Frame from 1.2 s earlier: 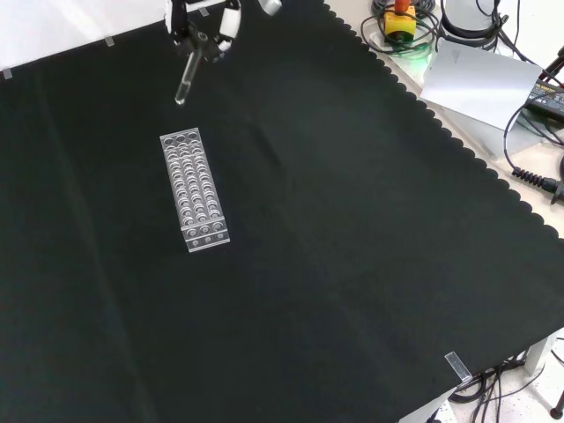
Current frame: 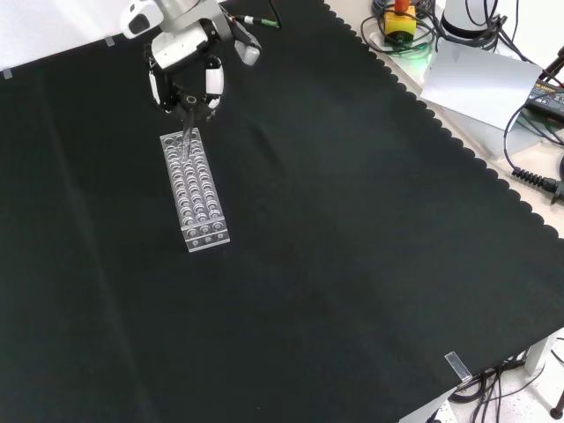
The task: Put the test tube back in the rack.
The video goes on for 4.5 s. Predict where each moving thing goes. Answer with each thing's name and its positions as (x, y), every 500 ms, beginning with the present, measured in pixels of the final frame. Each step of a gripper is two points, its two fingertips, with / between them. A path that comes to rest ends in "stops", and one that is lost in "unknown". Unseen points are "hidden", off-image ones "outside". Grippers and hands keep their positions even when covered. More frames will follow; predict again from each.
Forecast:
clear glass test tube: (188, 130) (191, 135) (195, 141) (198, 146) (199, 150) (200, 157) (200, 164) (204, 169) (205, 174) (206, 179)
white and black robot gripper: (181, 113)/(200, 115) (183, 121)/(202, 120) (185, 130)/(205, 125) (187, 137)/(206, 129) (188, 141)/(207, 132) (188, 148)/(207, 140) (188, 156)/(206, 148) (192, 162)/(210, 153) (178, 158)/(206, 153) (164, 154)/(202, 153)

